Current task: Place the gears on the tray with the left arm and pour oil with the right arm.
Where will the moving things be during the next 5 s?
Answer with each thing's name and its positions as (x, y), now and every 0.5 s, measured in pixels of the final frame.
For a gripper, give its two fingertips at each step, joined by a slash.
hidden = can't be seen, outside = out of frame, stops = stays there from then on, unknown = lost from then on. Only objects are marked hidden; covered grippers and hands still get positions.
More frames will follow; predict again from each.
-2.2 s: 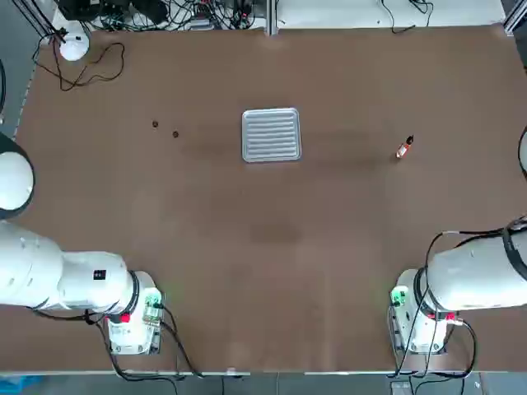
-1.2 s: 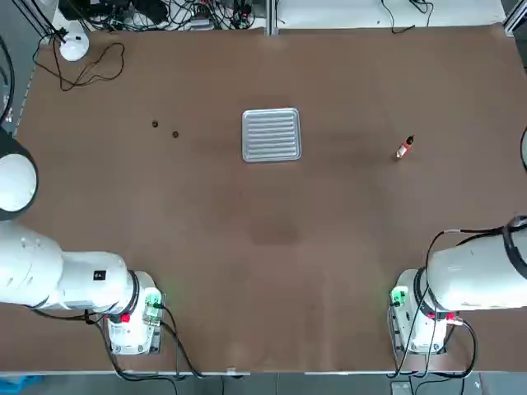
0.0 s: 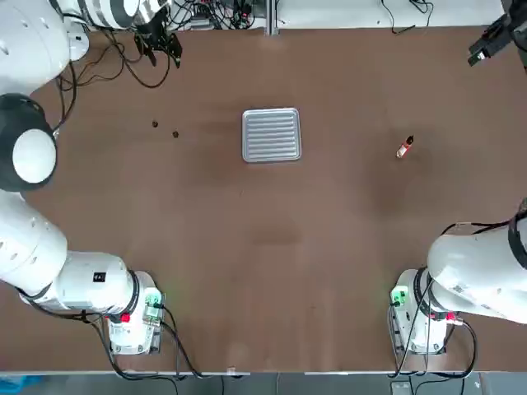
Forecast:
left gripper: (154, 66)/(179, 67) (160, 91)/(182, 93) (164, 112)/(185, 115) (167, 125)/(187, 128) (169, 133)/(186, 135) (166, 134)/(182, 136) (166, 135)/(180, 137) (168, 136)/(180, 137) (170, 137)/(179, 137) (173, 137)/(179, 137) (175, 133)/(180, 133)
right gripper: (469, 51)/(470, 64) (458, 72)/(463, 91) (439, 98)/(445, 120) (425, 118)/(430, 142) (416, 127)/(422, 151) (410, 132)/(414, 154) (406, 134)/(410, 154) (402, 137)/(406, 153) (401, 138)/(404, 151) (402, 139)/(404, 149) (402, 139)/(403, 146)

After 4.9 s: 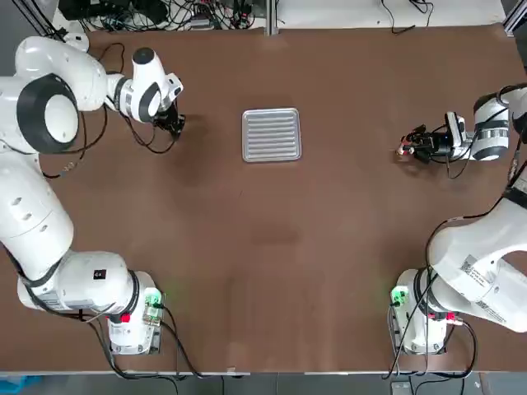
small dark gear: (176, 135) (184, 118) (217, 117) (244, 124) (261, 130) (268, 132) stops
small oil bottle with red label: (403, 146) (403, 142) (403, 128) (404, 114) (401, 111) (399, 109) (396, 108) (384, 108) (371, 109) (359, 110) (352, 111)
left gripper: (174, 137)/(179, 137) (182, 119)/(187, 119) (215, 118)/(220, 118) (242, 125)/(247, 125) (258, 131)/(263, 131) (266, 133)/(271, 133) (263, 133)/(274, 132) (244, 111)/(264, 107) (213, 90)/(234, 87) (177, 81)/(198, 80) (144, 88)/(164, 89)
right gripper: (402, 140)/(403, 147) (403, 135)/(403, 143) (402, 122)/(403, 130) (404, 107)/(405, 115) (401, 103)/(402, 111) (399, 101)/(400, 109) (394, 100)/(397, 109) (382, 101)/(385, 109) (369, 100)/(372, 109) (358, 101)/(360, 109) (351, 102)/(354, 111)

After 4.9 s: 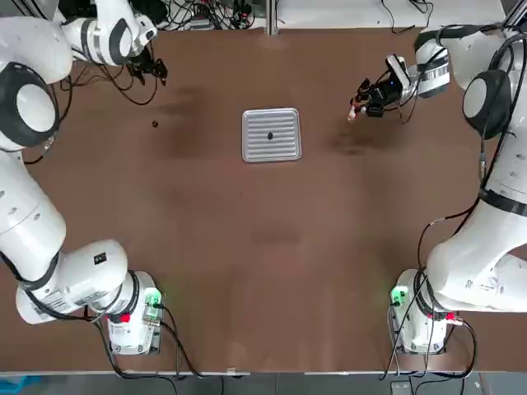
small dark gear: (155, 124) (155, 124) (155, 124) (155, 124) (155, 124) (155, 124) (155, 124) (167, 112) (216, 109) (251, 120) (264, 134)
small oil bottle with red label: (353, 111) (349, 112) (346, 115) (343, 118) (338, 119) (337, 126) (336, 130) (336, 129) (335, 127) stops
left gripper: (144, 85)/(165, 85) (144, 103)/(163, 105) (144, 116)/(163, 119) (145, 125)/(163, 128) (147, 127)/(160, 130) (149, 127)/(158, 129) (152, 126)/(157, 126) (165, 113)/(170, 113) (214, 110)/(219, 110) (249, 120)/(254, 120) (262, 134)/(267, 134)
right gripper: (352, 102)/(355, 110) (347, 103)/(351, 111) (344, 105)/(348, 113) (342, 108)/(345, 116) (337, 110)/(339, 118) (335, 118)/(338, 125) (334, 121)/(338, 128) (334, 120)/(338, 127) (332, 118)/(336, 125) stops

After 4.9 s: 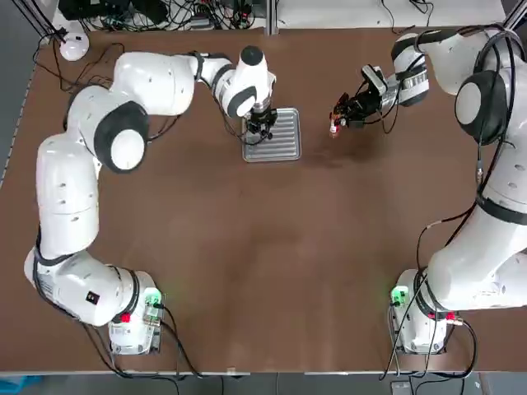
small oil bottle with red label: (333, 125) (327, 124) (322, 122) (317, 119) (306, 117) (295, 116) (291, 114) (287, 117) (283, 117) (281, 118) (280, 120)
left gripper: (262, 134)/(267, 134) (261, 135)/(270, 134) (257, 131)/(272, 126) (238, 105)/(259, 98) (201, 68)/(224, 63) (163, 39)/(188, 34) (122, 18)/(148, 13) outside outside outside outside
right gripper: (331, 116)/(335, 123) (324, 114)/(328, 121) (318, 113)/(323, 119) (314, 109)/(317, 115) (302, 107)/(305, 113) (291, 107)/(292, 113) (287, 107)/(289, 113) (283, 109)/(286, 114) (280, 109)/(285, 115) (278, 110)/(285, 118) (276, 112)/(284, 122)

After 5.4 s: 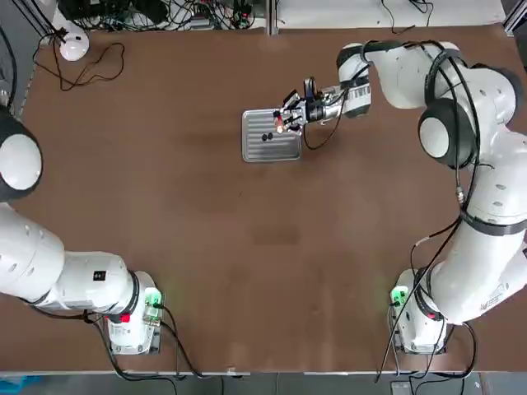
small oil bottle with red label: (279, 122) (278, 125) (277, 129) (291, 119) (309, 105) (327, 91) (350, 96) (375, 107) (388, 113) (399, 120) (402, 129)
right gripper: (275, 114)/(283, 126) (273, 118)/(282, 129) (272, 123)/(281, 132) (286, 111)/(295, 121) (303, 96)/(312, 105) (320, 81)/(330, 89) (344, 87)/(351, 93) (370, 97)/(373, 103) (383, 104)/(387, 111) (395, 113)/(399, 120) (399, 122)/(403, 130)

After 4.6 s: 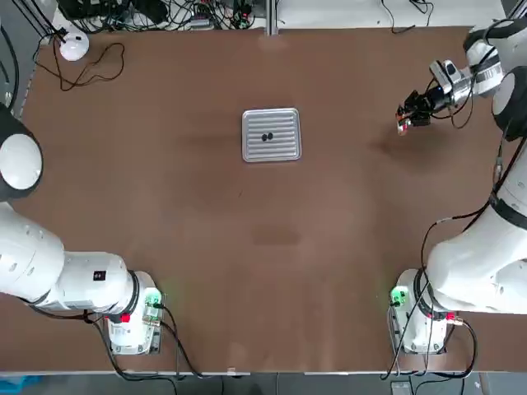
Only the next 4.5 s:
small oil bottle with red label: (401, 123) (402, 131) (402, 140) (403, 146) (401, 150) stops
right gripper: (398, 115)/(402, 123) (399, 123)/(403, 132) (401, 133)/(403, 142) (401, 139)/(403, 148) (399, 142)/(402, 151) (399, 141)/(403, 152) (398, 138)/(405, 154) (399, 132)/(412, 158) (408, 111)/(419, 137) (417, 90)/(426, 116)

